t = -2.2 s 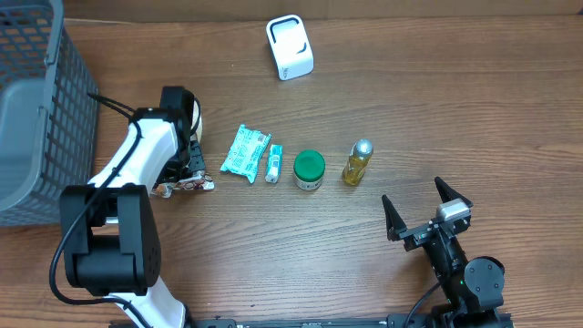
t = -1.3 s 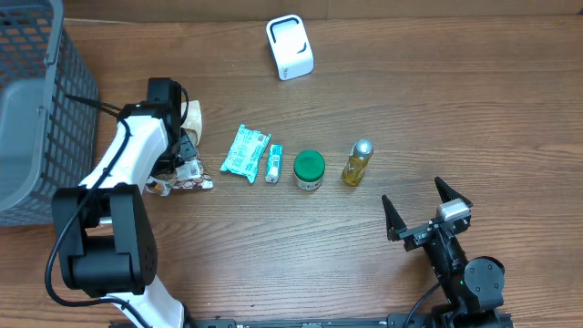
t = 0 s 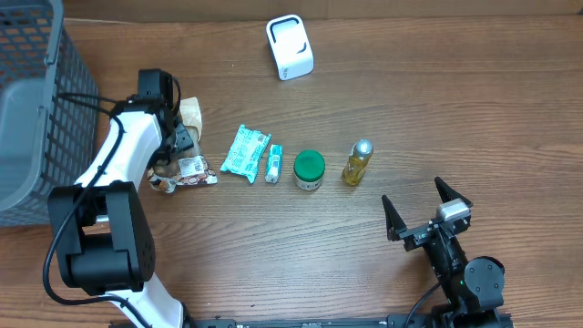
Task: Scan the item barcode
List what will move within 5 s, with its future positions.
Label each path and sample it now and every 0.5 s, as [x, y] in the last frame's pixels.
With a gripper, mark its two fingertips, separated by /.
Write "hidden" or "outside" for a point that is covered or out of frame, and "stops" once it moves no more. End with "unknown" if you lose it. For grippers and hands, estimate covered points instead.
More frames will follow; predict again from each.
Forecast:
brown and cream snack pouch: [179, 144] [178, 142] [186, 139] [194, 135] stops
robot's left gripper: [156, 158]/[179, 146] [161, 161]/[174, 153] [172, 144]/[173, 144] [189, 135]/[191, 135] [168, 80]/[176, 79] [98, 52]/[149, 35] stops

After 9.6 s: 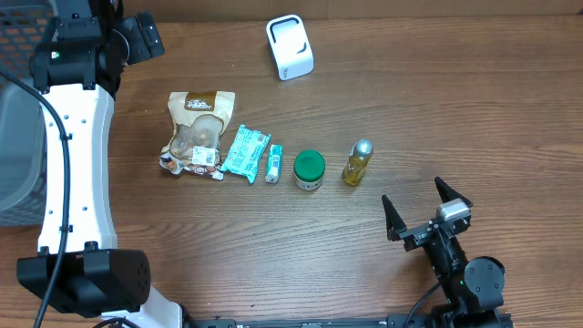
robot's right gripper: [388, 196]/[434, 179] [388, 196]/[434, 179] [387, 196]/[434, 179] [402, 197]/[452, 183] [438, 167]/[500, 157] [398, 134]/[451, 132] [356, 126]/[395, 141] [354, 132]/[394, 153] [352, 138]/[388, 160] [353, 148]/[381, 165] [356, 150]/[376, 162]

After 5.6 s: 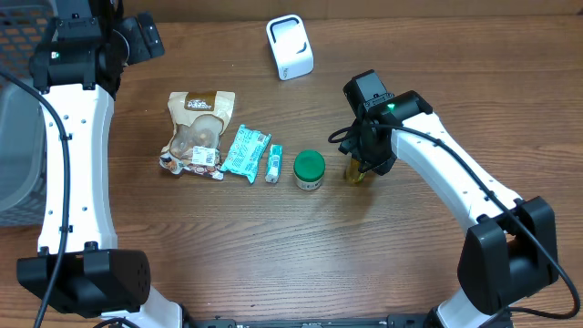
yellow bottle with silver cap: [358, 162] [357, 161] [355, 160] [356, 160] [374, 144] [348, 140] [336, 139] [336, 141] [341, 143] [354, 144] [367, 145]
robot's right gripper: [351, 152]/[372, 163] [355, 154]/[369, 161] [352, 152]/[372, 162] [356, 152]/[373, 160] [379, 137]/[391, 142] [353, 130]/[360, 131] [349, 133]/[355, 133] [349, 133]/[355, 134] [349, 134]/[355, 135] [349, 135]/[356, 136] [370, 136]/[382, 138]

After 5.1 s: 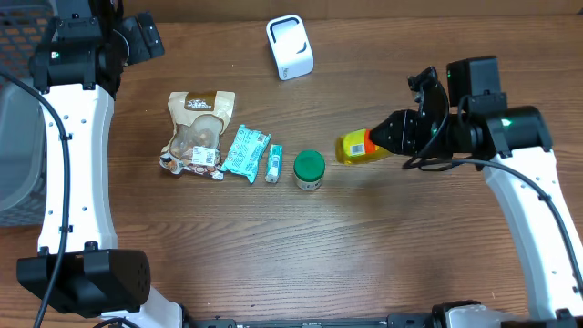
yellow bottle with silver cap: [370, 145] [390, 71] [375, 7] hidden [301, 7] [295, 9] [289, 11] [287, 12] [290, 13] hidden hidden
robot's right gripper: [376, 137]/[388, 139] [387, 98]/[400, 100] [374, 8]/[390, 3] [301, 23]/[310, 12] [294, 14]/[301, 3] [287, 14]/[294, 4] [282, 15]/[290, 5] [285, 26]/[292, 17] [288, 29]/[297, 20] [308, 18]/[320, 11] [429, 73]/[443, 74]

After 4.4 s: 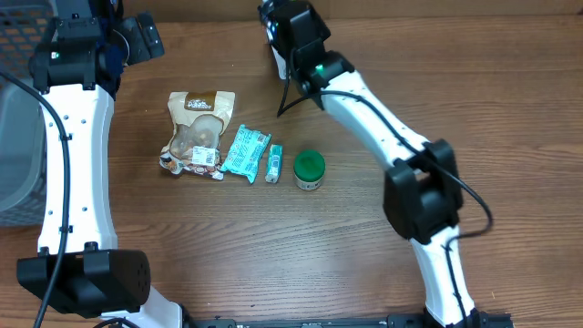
yellow bottle with silver cap: hidden hidden [444, 107] [434, 129] [437, 134] stops
robot's right gripper: [297, 21]/[307, 14] [417, 57]/[431, 57] [447, 96]/[460, 100] [438, 116]/[451, 120] [437, 122]/[454, 129] [430, 121]/[461, 133] [444, 95]/[485, 110] [436, 88]/[482, 107] [418, 82]/[464, 99] [393, 87]/[441, 98] [338, 106]/[387, 112]

